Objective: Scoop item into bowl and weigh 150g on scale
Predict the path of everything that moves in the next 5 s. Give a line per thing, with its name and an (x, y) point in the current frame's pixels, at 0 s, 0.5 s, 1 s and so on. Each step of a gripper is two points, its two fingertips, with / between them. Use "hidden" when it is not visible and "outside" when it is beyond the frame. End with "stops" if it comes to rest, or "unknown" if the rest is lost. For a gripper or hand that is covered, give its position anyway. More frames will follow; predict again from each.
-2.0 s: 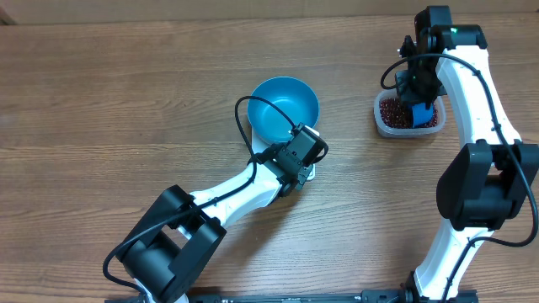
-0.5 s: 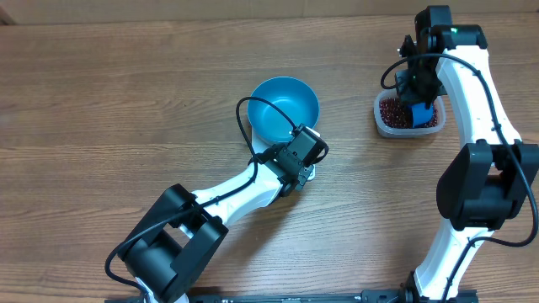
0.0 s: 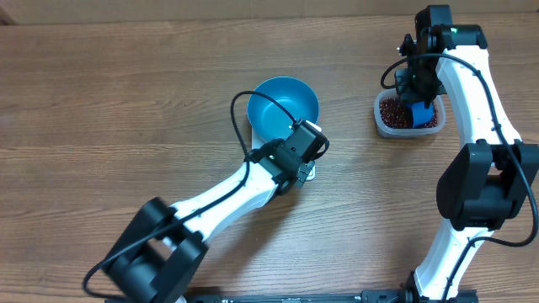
robot's left gripper: (291, 157)/(291, 157) (279, 172)/(279, 172) (272, 166)/(272, 166) (274, 164)/(274, 164) (269, 164)/(286, 166) (253, 170)/(286, 176) (249, 180)/(291, 190) (242, 176)/(284, 184) stops

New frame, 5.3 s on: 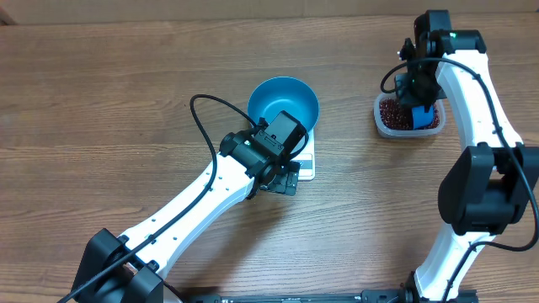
robot's right gripper: (411, 104)/(411, 104) (401, 107)/(401, 107) (404, 106)/(404, 106) (409, 106)/(409, 106) (404, 107)/(404, 107) (412, 109)/(412, 109) (413, 109)/(413, 109) (425, 110)/(425, 110) (434, 111)/(434, 111) (438, 110)/(438, 110) (440, 109)/(440, 109)

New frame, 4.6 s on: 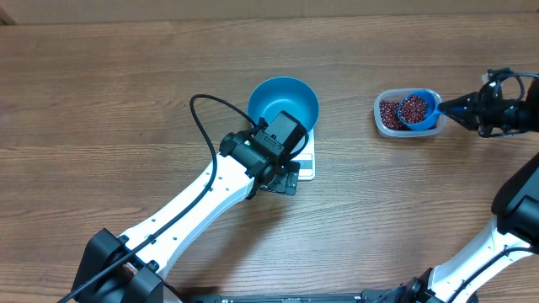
blue measuring scoop: (424, 109) (424, 109) (437, 86) (414, 77) (362, 80) (325, 83) (307, 84) (301, 88) (300, 88) (298, 86) (296, 84)
robot's right gripper: (439, 109)/(439, 109) (440, 108)/(440, 108) (456, 83)/(456, 83) (428, 74)/(428, 74) (375, 75)/(375, 75) (336, 81)/(336, 81) (317, 77)/(317, 77) (308, 71)/(308, 71) (294, 73)/(294, 73) (293, 69)/(293, 69) (290, 66)/(290, 66)

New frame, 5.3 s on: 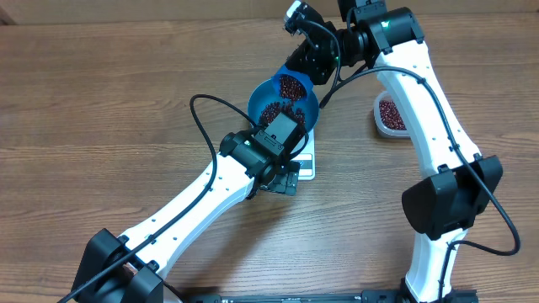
blue measuring scoop: (294, 82) (287, 80) (287, 81) (286, 83) (286, 84) (287, 85) (289, 84) (290, 84) (309, 84) (357, 87) (404, 90)
robot's right gripper: (289, 64)/(289, 64) (279, 66)/(279, 66) (280, 65)/(280, 65) (277, 71)/(277, 71) (277, 72)/(277, 72) (277, 72)/(277, 72) (274, 75)/(274, 75) (273, 73)/(273, 73) (304, 53)/(304, 53) (374, 51)/(374, 51) (420, 65)/(420, 65)

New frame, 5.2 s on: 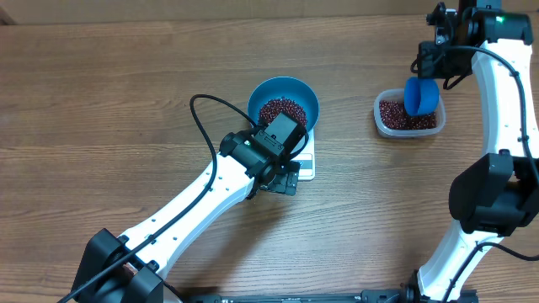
blue measuring scoop: (423, 91) (419, 103) (414, 107) (415, 105) (415, 105) (413, 103) stops
robot's right gripper: (421, 70)/(421, 70) (416, 86)/(418, 86) (412, 97)/(417, 97) (415, 97)/(421, 96) (412, 91)/(419, 91) (414, 101)/(417, 101) (411, 61)/(430, 59) (397, 74)/(420, 73) (395, 79)/(411, 78) (399, 80)/(407, 79) (403, 71)/(424, 70)

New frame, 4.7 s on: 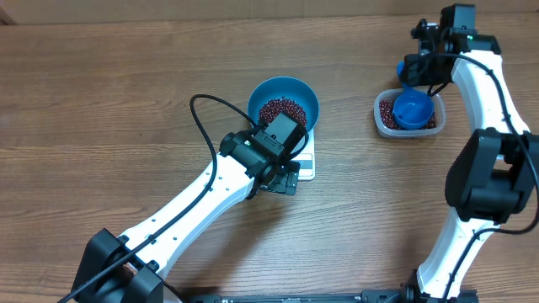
blue measuring scoop: (411, 103) (411, 103) (414, 103) (425, 101) (432, 90) (459, 74) (445, 88) (428, 102) (420, 107) stops
robot's right gripper: (405, 76)/(413, 76) (401, 65)/(424, 64) (395, 76)/(404, 76) (411, 81)/(412, 81) (416, 65)/(416, 65) (454, 31)/(454, 31) (458, 65)/(458, 65) (451, 85)/(452, 88) (445, 78)/(456, 101) (469, 63)/(496, 88) (448, 62)/(468, 82)

